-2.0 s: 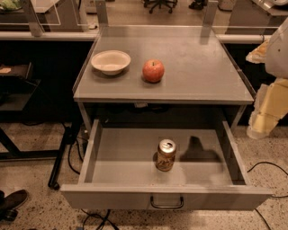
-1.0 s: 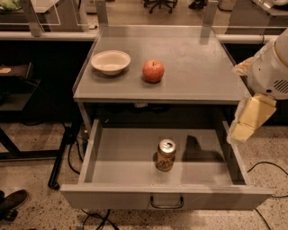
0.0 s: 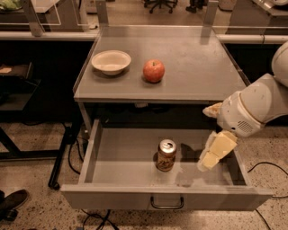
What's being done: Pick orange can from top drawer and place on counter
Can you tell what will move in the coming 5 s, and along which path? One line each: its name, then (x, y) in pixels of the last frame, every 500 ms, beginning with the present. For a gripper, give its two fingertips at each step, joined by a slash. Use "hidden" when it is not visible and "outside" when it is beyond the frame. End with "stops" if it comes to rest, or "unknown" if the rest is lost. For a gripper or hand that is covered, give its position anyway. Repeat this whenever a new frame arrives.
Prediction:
robot gripper: (201, 168)/(204, 111) (198, 167)/(203, 112) (186, 160)/(198, 111) (182, 158)/(197, 110) (177, 161)/(193, 115) (172, 168)/(187, 124) (163, 171)/(180, 129) (160, 170)/(177, 129) (159, 165)/(172, 133) (159, 158)/(166, 139) (159, 156)/(163, 141)

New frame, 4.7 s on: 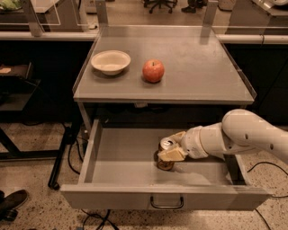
orange soda can: (166, 154) (168, 153) (180, 144) (192, 130) (194, 113) (196, 96) (199, 84) (198, 77) (197, 64) (198, 59) (200, 63)
robot gripper: (159, 156)/(164, 141) (160, 155)/(165, 140) (171, 145)/(177, 130) (181, 130)/(188, 115) (183, 112)/(190, 97) (185, 94)/(193, 80) (188, 82)/(196, 67) (187, 75)/(195, 61) (185, 62)/(192, 49) (187, 56)/(193, 45) (189, 60)/(195, 49)

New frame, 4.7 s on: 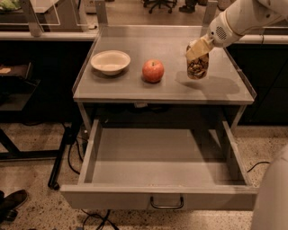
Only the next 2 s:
orange soda can: (198, 60) (201, 65) (202, 67) stops
robot gripper: (187, 57)/(193, 45) (191, 62)/(196, 50) (193, 63)/(198, 52) (194, 64)/(199, 52) (196, 64)/(201, 52)

